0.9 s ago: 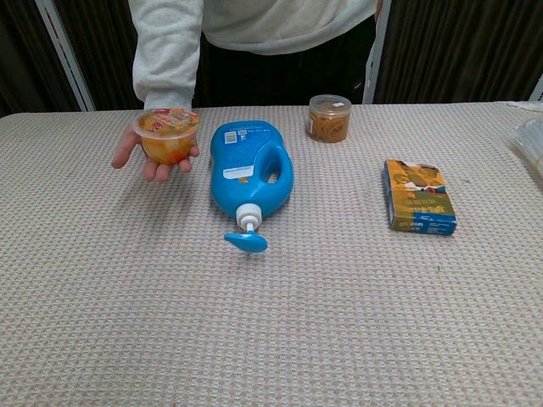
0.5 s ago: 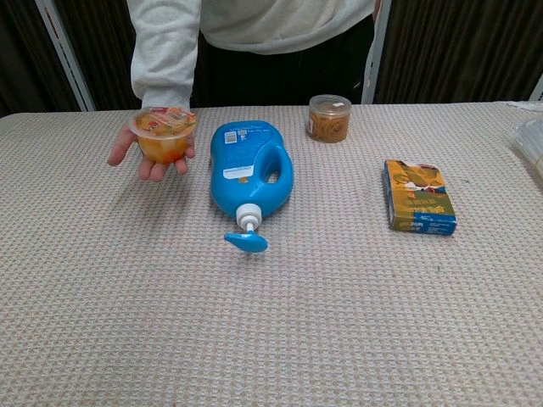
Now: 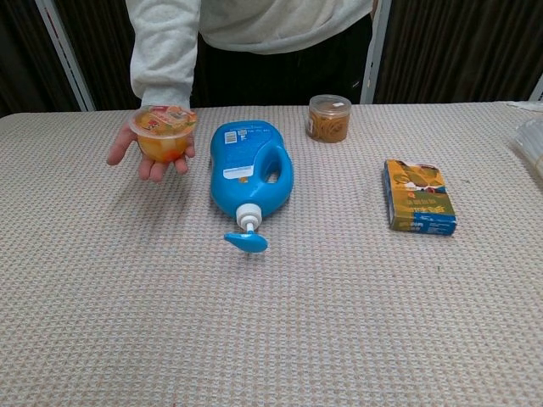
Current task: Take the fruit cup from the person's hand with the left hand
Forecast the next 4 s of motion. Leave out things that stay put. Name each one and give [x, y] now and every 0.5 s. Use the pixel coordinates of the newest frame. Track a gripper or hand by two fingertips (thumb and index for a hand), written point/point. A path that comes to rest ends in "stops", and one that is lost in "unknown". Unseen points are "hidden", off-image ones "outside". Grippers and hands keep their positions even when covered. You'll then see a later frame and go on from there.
clear plastic fruit cup: [163, 133] [154, 129] [147, 125] [144, 123] [140, 124] [135, 110] [65, 127] [4, 200] [15, 248]
robot gripper: outside [84, 47]/[48, 129] [135, 70]/[104, 138] [177, 92]/[153, 146] [175, 117]/[166, 146] [169, 112]/[168, 127] [103, 130]/[96, 149] [39, 194]/[19, 227] [82, 203]/[30, 281]
human hand: [110, 162]/[143, 177] [101, 158]/[132, 172] [93, 154]/[125, 168] [90, 154]/[123, 167] [90, 160]/[124, 172] [90, 163]/[125, 175] [91, 161]/[126, 174] [92, 157]/[127, 170] [92, 152]/[130, 164]

